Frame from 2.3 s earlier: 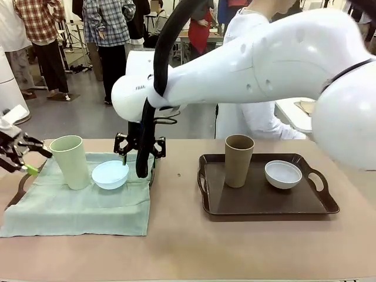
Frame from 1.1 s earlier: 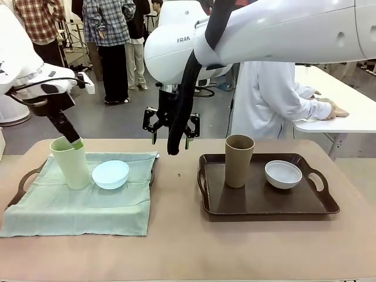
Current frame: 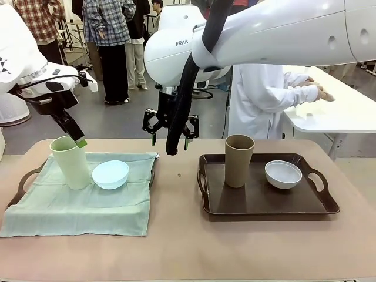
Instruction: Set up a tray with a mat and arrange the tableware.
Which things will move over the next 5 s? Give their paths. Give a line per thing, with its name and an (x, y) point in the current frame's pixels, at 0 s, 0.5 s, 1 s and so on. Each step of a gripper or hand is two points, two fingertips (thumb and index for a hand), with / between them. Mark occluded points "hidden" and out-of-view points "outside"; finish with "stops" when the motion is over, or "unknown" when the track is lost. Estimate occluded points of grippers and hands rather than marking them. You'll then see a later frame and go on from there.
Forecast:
beige cloth mat: (318, 93) (312, 99) (297, 103) (276, 107) (252, 113) (239, 119) (246, 123) (253, 125) (253, 127) (245, 128) (239, 126)
hand on the left: (324, 93)/(332, 99) (310, 97)/(313, 103) (291, 102)/(292, 108) (268, 104)/(267, 111) (236, 108)/(234, 114) (219, 112)/(217, 118) (224, 115)/(221, 121) (229, 117)/(227, 123) (229, 118)/(226, 124) (221, 120)/(219, 126) (215, 119)/(213, 126)
hand on the right: (311, 82)/(316, 83) (309, 88)/(313, 89) (297, 92)/(301, 93) (281, 95)/(285, 98) (263, 102)/(266, 107) (255, 110)/(260, 114) (263, 114)/(269, 117) (270, 117)/(277, 120) (271, 119)/(277, 122) (263, 121)/(270, 124) (257, 118)/(264, 121)
robot's left gripper: (83, 146)/(71, 132) (83, 146)/(71, 132) (67, 138)/(47, 122) (61, 140)/(40, 123) (53, 131)/(30, 130) (27, 123)/(7, 131) (27, 117)/(9, 132) outside outside stops
robot's right gripper: (184, 149)/(155, 144) (184, 149)/(155, 144) (219, 136)/(185, 132) (245, 138)/(209, 135) (288, 136)/(253, 128) (337, 155)/(302, 141) (336, 153)/(308, 135) outside outside stops

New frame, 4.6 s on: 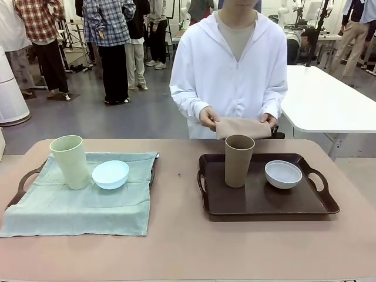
beige cloth mat: (243, 128) (238, 126) (241, 118) (243, 114) (239, 113) (241, 116) (239, 116) (237, 117) (237, 119) (239, 120) (242, 123)
hand on the left: (219, 120)/(217, 126) (214, 119)/(212, 125) (215, 120)/(215, 127) (222, 111)/(224, 121) (230, 96)/(234, 110) (234, 92)/(237, 108) (228, 96)/(234, 107) (233, 98)/(234, 109) (229, 104)/(232, 112) (228, 102)/(236, 112) (215, 103)/(218, 111)
hand on the right: (261, 121)/(268, 124) (256, 117)/(262, 120) (255, 103)/(261, 106) (251, 95)/(256, 99) (244, 94)/(246, 101) (240, 96)/(243, 102) (238, 95)/(243, 103) (234, 96)/(243, 104) (237, 100)/(242, 108) (238, 101)/(245, 107) (258, 103)/(265, 107)
robot's left gripper: outside outside outside outside (18, 95)/(7, 118) (65, 99)/(44, 104) (108, 123)/(89, 112) (112, 127)/(94, 116) (144, 135)/(131, 120) (165, 147)/(163, 129) (187, 153)/(185, 135)
robot's right gripper: outside outside outside outside outside (361, 142)/(329, 121) (347, 159)/(311, 144) (346, 161)/(310, 146) (342, 155)/(308, 145) (331, 164)/(299, 157) (328, 163)/(296, 155)

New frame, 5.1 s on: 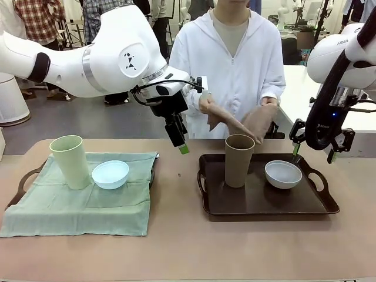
beige cloth mat: (243, 123) (242, 125) (235, 121) (235, 119) (237, 117) (238, 118) (239, 119) (240, 118) (240, 113) (240, 107) (240, 103)
hand on the left: (211, 103)/(213, 110) (196, 105)/(200, 110) (216, 89)/(220, 98) (223, 87)/(224, 95) (226, 89)/(223, 95) (230, 89)/(228, 97) (234, 89)/(233, 99) (237, 87)/(237, 99) (238, 79)/(239, 90) (240, 70)/(242, 82) (240, 64)/(242, 75)
hand on the right: (263, 104)/(270, 107) (284, 110)/(290, 113) (273, 114)/(276, 118) (258, 106)/(259, 110) (243, 94)/(241, 99) (243, 92)/(242, 98) (243, 90)/(243, 96) (244, 87)/(245, 93) (245, 78)/(247, 84) (247, 69)/(249, 76) (247, 63)/(250, 70)
robot's left gripper: (187, 153)/(185, 135) (188, 152)/(186, 135) (203, 153)/(208, 133) (200, 158)/(204, 141) (202, 159)/(205, 143) (208, 163)/(209, 148) (217, 169)/(216, 153) (224, 175)/(223, 159) (233, 177)/(232, 160) (239, 179)/(238, 162) (243, 174)/(243, 170)
robot's right gripper: (328, 163)/(296, 155) (325, 162)/(294, 156) (314, 167)/(286, 162) (311, 166)/(284, 161) (309, 167)/(282, 162) (309, 174)/(282, 172) (309, 175)/(283, 174) (309, 176)/(282, 174) (308, 177)/(281, 175) (307, 178)/(281, 176) (295, 180)/(290, 180)

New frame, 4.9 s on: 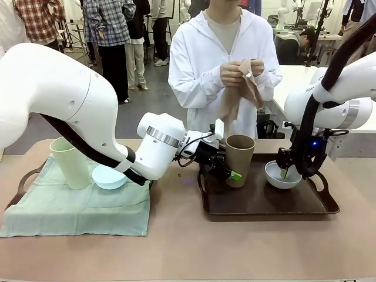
tall brown cup: (239, 161) (239, 160) (239, 159) (239, 146) (239, 133) (239, 119) stops
small grey-white bowl: (283, 175) (281, 175) (278, 175) (289, 165) (299, 156) (310, 147) stops
beige cloth mat: (240, 103) (239, 105) (239, 107) (239, 104) (239, 101) (240, 98) (261, 133) (272, 166) (273, 192) (271, 194) (271, 194)
hand on the left: (241, 63)/(243, 75) (239, 67)/(238, 78) (237, 70)/(233, 82) (223, 67)/(221, 77) (209, 64)/(210, 72) (196, 61)/(198, 68) (198, 127)/(201, 135) (208, 170)/(209, 179) (205, 186)/(207, 200) (192, 151)/(190, 160) (190, 137)/(189, 144)
hand on the right: (248, 62)/(250, 69) (245, 67)/(248, 73) (242, 72)/(246, 78) (259, 69)/(261, 75) (277, 65)/(276, 72) (294, 62)/(291, 69) (319, 123)/(323, 130) (343, 172)/(347, 181) (341, 192)/(348, 201) (297, 146)/(301, 154) (283, 134)/(284, 140)
robot's left gripper: (243, 174)/(243, 170) (242, 176)/(242, 166) (242, 174)/(241, 166) (244, 160)/(243, 144) (243, 143)/(243, 123) stops
robot's right gripper: (295, 180)/(290, 180) (296, 180)/(289, 180) (292, 178)/(292, 178) (306, 166)/(305, 166) (326, 149)/(325, 149) stops

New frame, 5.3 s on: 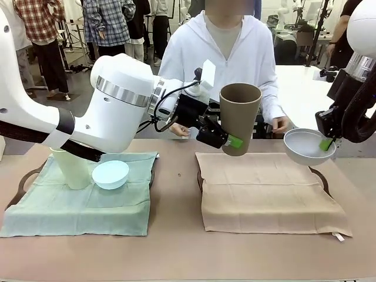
tall brown cup: (239, 119) (239, 119) (237, 129) (236, 139) (237, 147) (239, 156) (243, 163) (242, 167) stops
small grey-white bowl: (310, 147) (310, 147) (300, 152) (293, 160) (287, 170) (283, 175) (280, 177) stops
robot's left gripper: (242, 143)/(242, 124) (242, 143)/(242, 124) (240, 150)/(240, 131) (237, 166)/(238, 149) (239, 171)/(239, 154) (241, 176)/(241, 159) (245, 183)/(245, 167) (244, 185)/(245, 169) (237, 180)/(237, 163) (216, 188)/(218, 171) (191, 164)/(190, 148)
robot's right gripper: (326, 149)/(324, 149) (326, 149)/(324, 149) (318, 153)/(316, 153) (302, 169)/(301, 169) (299, 175)/(298, 175) (297, 177)/(296, 177) (293, 179)/(291, 179) (296, 177)/(286, 177) (300, 177)/(286, 176) (309, 171)/(293, 171) (320, 162)/(304, 162)

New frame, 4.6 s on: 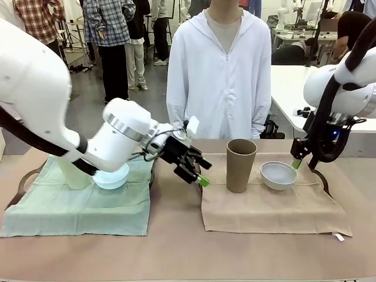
robot's left gripper: (210, 185)/(213, 169) (187, 160)/(184, 144) (170, 158)/(157, 144) (156, 162)/(134, 150) (158, 161)/(136, 150) (158, 161)/(137, 150) (157, 161)/(136, 150) (103, 138)/(85, 132) (34, 123)/(30, 128) (9, 115)/(15, 126) (8, 113)/(13, 124)
robot's right gripper: (311, 169)/(295, 168) (322, 161)/(305, 161) (321, 159)/(304, 159) (318, 159)/(302, 159) (318, 159)/(302, 159) (318, 159)/(302, 159) (318, 159)/(302, 159) (337, 162)/(320, 160) (375, 167)/(356, 160) outside/(359, 159) outside/(364, 157)

